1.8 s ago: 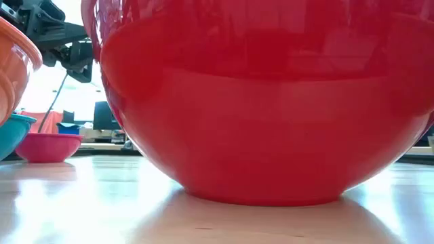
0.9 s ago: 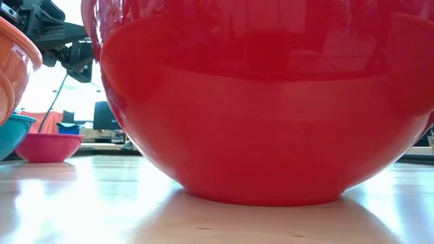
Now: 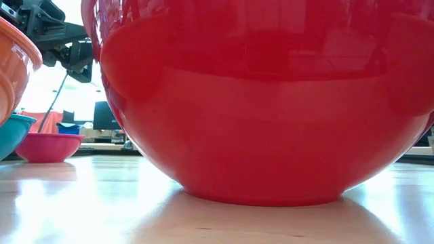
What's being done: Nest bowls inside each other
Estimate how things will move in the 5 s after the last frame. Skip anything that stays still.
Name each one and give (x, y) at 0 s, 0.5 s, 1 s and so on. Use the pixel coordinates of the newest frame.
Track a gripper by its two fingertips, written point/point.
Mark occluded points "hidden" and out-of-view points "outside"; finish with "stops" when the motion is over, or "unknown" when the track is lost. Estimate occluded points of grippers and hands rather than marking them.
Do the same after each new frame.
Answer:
robot's left gripper: (104, 46)/(91, 33) (104, 46)/(91, 33) (104, 39)/(91, 25) (96, 6)/outside (102, 6)/outside (61, 12)/outside (37, 27)/outside (46, 64)/outside (44, 65)/outside outside outside
robot's right gripper: (334, 38)/(330, 50) (334, 38)/(330, 50) (333, 37)/(330, 49) (337, 15)/(332, 28) (306, 31)/(307, 41) (242, 5)/(245, 14) outside outside/(221, 2) outside outside outside

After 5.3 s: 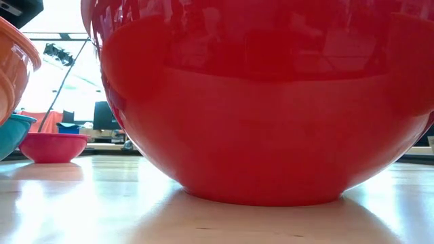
large red bowl: (267, 83) (267, 83) (267, 83) (275, 84) (275, 84) (277, 84) (285, 85) (293, 86) (293, 86) (294, 86) (305, 89)
orange bowl: (3, 73) (3, 73) (3, 73) (0, 79) (0, 79) (1, 84) (8, 85) (22, 87) (26, 88) (37, 89) (54, 93)
robot's right gripper: outside outside outside outside outside outside (30, 40)/(50, 42) (55, 16)/(79, 27) (72, 47)/(96, 63) (80, 76)/(99, 86) (94, 92)/(95, 92)

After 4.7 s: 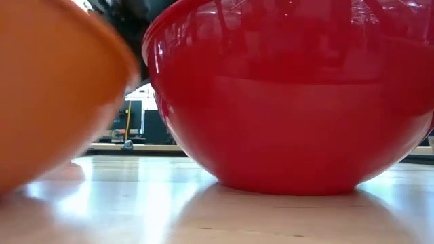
large red bowl: (294, 87) (312, 91) (316, 92) (323, 93) (324, 94) (312, 85) (285, 90) (287, 88) (293, 85) stops
orange bowl: (44, 90) (61, 95) (73, 103) (83, 63) (132, 11) (228, 50) (280, 59) hidden hidden hidden hidden
robot's right gripper: (92, 91)/(100, 95) (94, 90)/(97, 91) (112, 45)/(113, 45) (128, 11)/(128, 11) outside outside outside (274, 45)/(274, 46) (269, 69)/(271, 72) outside/(369, 8) outside

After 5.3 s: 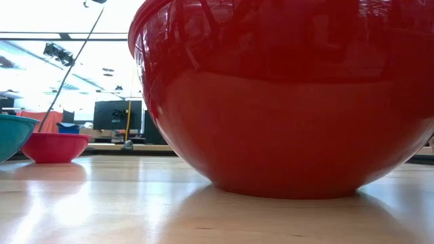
large red bowl: (293, 85) (292, 85) (280, 86) (273, 86) stops
teal bowl: (7, 137) (7, 137) (7, 137) (7, 137) (7, 137) (7, 137) (7, 137) (17, 120) (44, 77) (71, 34) hidden
small pink bowl: (54, 147) (54, 147) (54, 147) (54, 147) (54, 147) (54, 147) (54, 147) (56, 147) (63, 147) (70, 147) (73, 147)
robot's left gripper: outside outside outside (95, 17)/(59, 2) (68, 27)/(21, 9) (32, 52)/outside outside outside outside outside outside
robot's right gripper: outside outside outside (307, 8)/(307, 9) (278, 98)/(280, 99) (278, 72)/(288, 80) (282, 37)/(294, 46) (285, 31)/(296, 41) (283, 30)/(294, 40) (301, 23)/(309, 36) (353, 20)/(351, 28)

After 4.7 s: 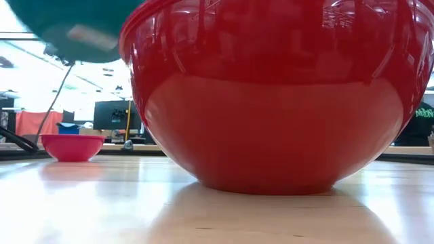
small pink bowl: (73, 147) (73, 147) (73, 147) (73, 147) (73, 147) (73, 147) (73, 147) (73, 147) (73, 147) (79, 141) (109, 96)
robot's left gripper: outside outside (196, 48)/(194, 48) (205, 25)/(166, 23) outside (209, 45)/(178, 43) (92, 43)/(60, 31) (89, 115)/(83, 120) (83, 132)/(78, 138) (79, 144)/(75, 148) (103, 103)/(103, 103)
robot's right gripper: (334, 23)/(336, 35) (364, 9)/(361, 19) (354, 5)/(352, 13) (348, 5)/(347, 13) (343, 4)/(342, 12) (340, 3)/(339, 11) (336, 0)/(336, 9) (325, 2)/(325, 10) (324, 1)/(323, 9) outside/(319, 7) outside/(320, 6)

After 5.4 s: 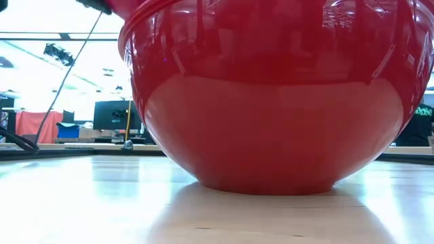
robot's left gripper: (119, 11)/(118, 12) outside (211, 87)/(205, 87) (185, 48)/(138, 42) (137, 5)/outside outside outside (98, 15)/(82, 6) (84, 13)/(65, 3) (58, 29)/(28, 16) (58, 25)/(29, 10)
robot's right gripper: outside/(319, 7) (315, 1)/(315, 9) (313, 1)/(313, 9) (314, 1)/(314, 9) outside/(314, 9) outside (312, 9)/(311, 12) (340, 10)/(340, 11) (341, 29)/(341, 29) (336, 53)/(336, 54) (336, 53)/(336, 54)

